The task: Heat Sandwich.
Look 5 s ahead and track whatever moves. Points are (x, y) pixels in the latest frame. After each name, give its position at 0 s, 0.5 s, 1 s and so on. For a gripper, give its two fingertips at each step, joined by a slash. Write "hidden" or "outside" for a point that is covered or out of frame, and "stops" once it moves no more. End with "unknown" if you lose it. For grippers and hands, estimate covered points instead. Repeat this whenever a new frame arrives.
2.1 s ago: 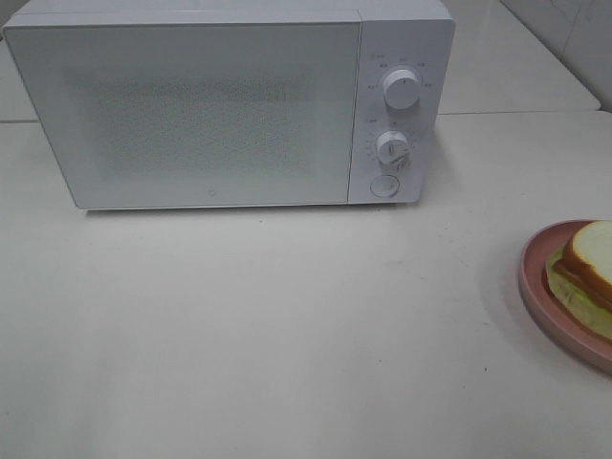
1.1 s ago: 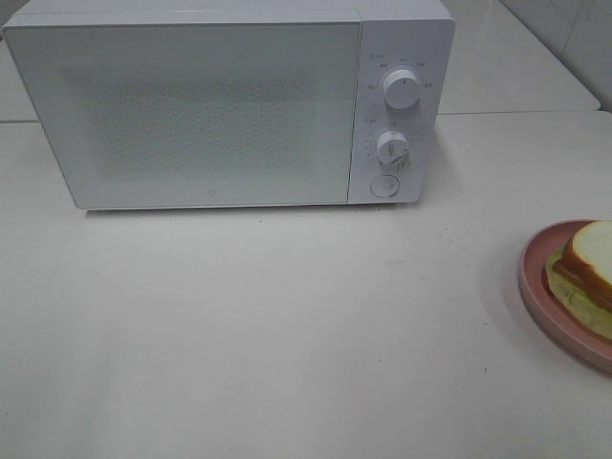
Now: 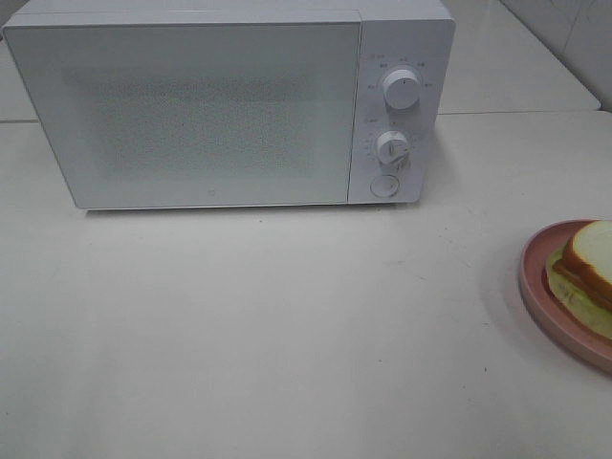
black robot gripper: outside outside (571, 126)/(578, 109) (524, 136)/(529, 116) (458, 181)/(465, 156) (417, 219)/(429, 199) (405, 235)/(415, 220) (415, 221)/(424, 211) (432, 225)/(434, 212) (420, 234)/(420, 220) (403, 225)/(402, 215)

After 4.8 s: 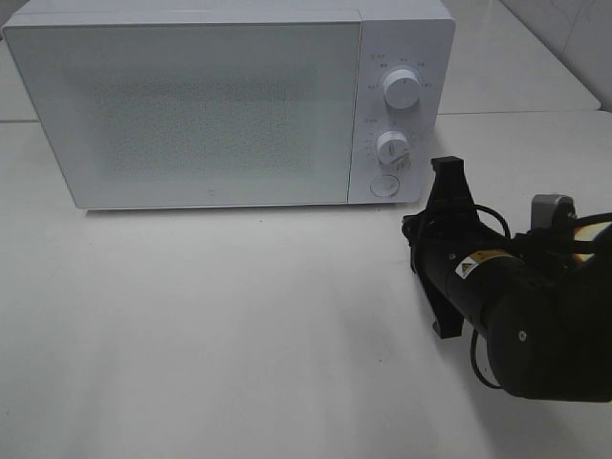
white microwave door: (193, 115) (193, 115) (193, 115) (193, 115) (192, 118) (187, 137) (171, 161) (119, 201) (103, 214) stops
black robot gripper: (408, 231)/(407, 221) (395, 214)/(395, 206) (386, 196)/(386, 188) (385, 193)/(385, 186) (383, 190)/(384, 183) (382, 189)/(383, 182) (382, 188)/(382, 182) (381, 188)/(382, 181) (381, 187)/(382, 179) (381, 201)/(383, 193) (389, 229)/(369, 178)

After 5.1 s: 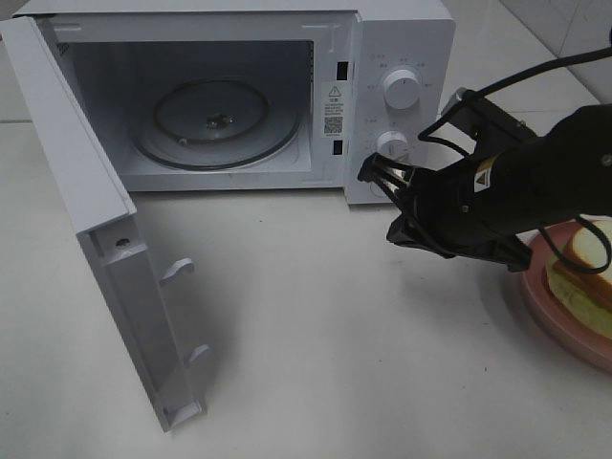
pink plate with sandwich: (602, 292) (602, 292) (602, 292) (602, 292) (602, 292) (602, 292) (602, 292) (603, 291) (605, 289) (607, 289) (610, 280)
black robot gripper: (391, 235)/(365, 174) (404, 233)/(417, 210) (451, 295)/(476, 277) (480, 319)/(480, 264) (501, 332)/(502, 278) (514, 341)/(518, 290) (521, 339)/(531, 294) (530, 332)/(541, 298) (543, 324)/(549, 301) (556, 325)/(558, 307) (570, 319)/(570, 303)

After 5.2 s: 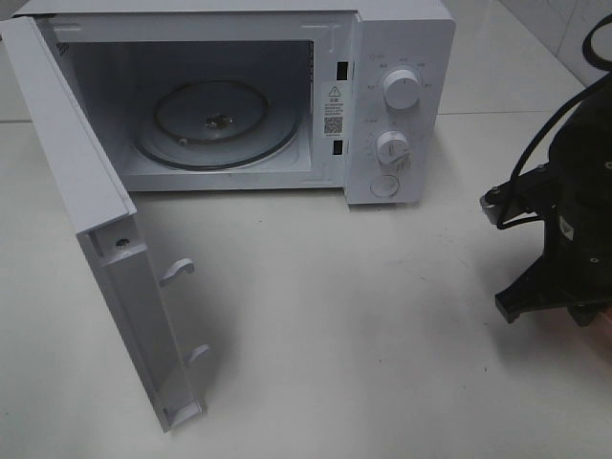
pink plate with sandwich: (610, 273) hidden (610, 260) (599, 266) (583, 259) (555, 228) (506, 218) (458, 208) (423, 201) (402, 189) (375, 175)
black robot gripper: (576, 314)/(576, 298) (579, 304)/(579, 289) (574, 302)/(574, 287) (564, 308)/(564, 292) (554, 301)/(554, 286) (548, 281)/(548, 265) (522, 269)/(522, 254) (497, 257)/(497, 242) (478, 249)/(478, 234) (463, 236)/(463, 221) (446, 219)/(447, 204)

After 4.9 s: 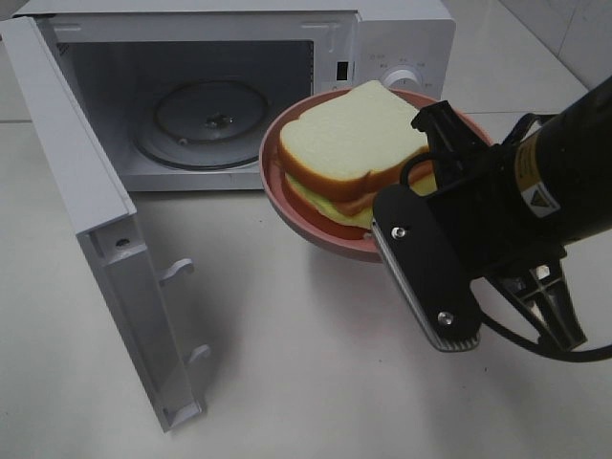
pink plate with sandwich: (377, 172) (369, 188) (347, 206) (317, 199) (285, 192) (259, 176) (233, 160) (221, 149) (217, 134) (216, 119) (219, 109)
black robot gripper: (446, 218)/(447, 203) (446, 223)/(447, 208) (421, 237)/(422, 223) (387, 230)/(389, 215) (351, 219)/(353, 205) (318, 200)/(320, 188) (285, 182)/(287, 170) (267, 169)/(269, 158) (252, 153)/(254, 142) (241, 140)/(243, 129) (234, 131)/(236, 121)

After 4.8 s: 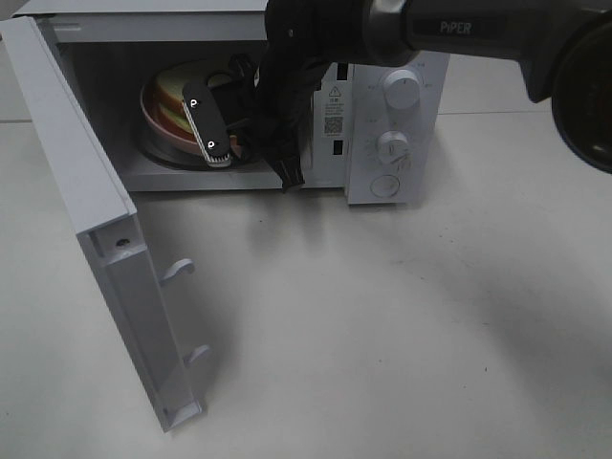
pink plate with sandwich: (216, 111) (224, 105) (230, 112) stops
black robot gripper: (235, 133)/(237, 122) (233, 129)/(235, 119) (234, 135)/(236, 124) (235, 145)/(233, 111) (254, 153)/(247, 103) (287, 170)/(279, 99) (324, 202)/(324, 114) (365, 237)/(379, 149) (427, 254)/(444, 199) (497, 260)/(526, 205) outside

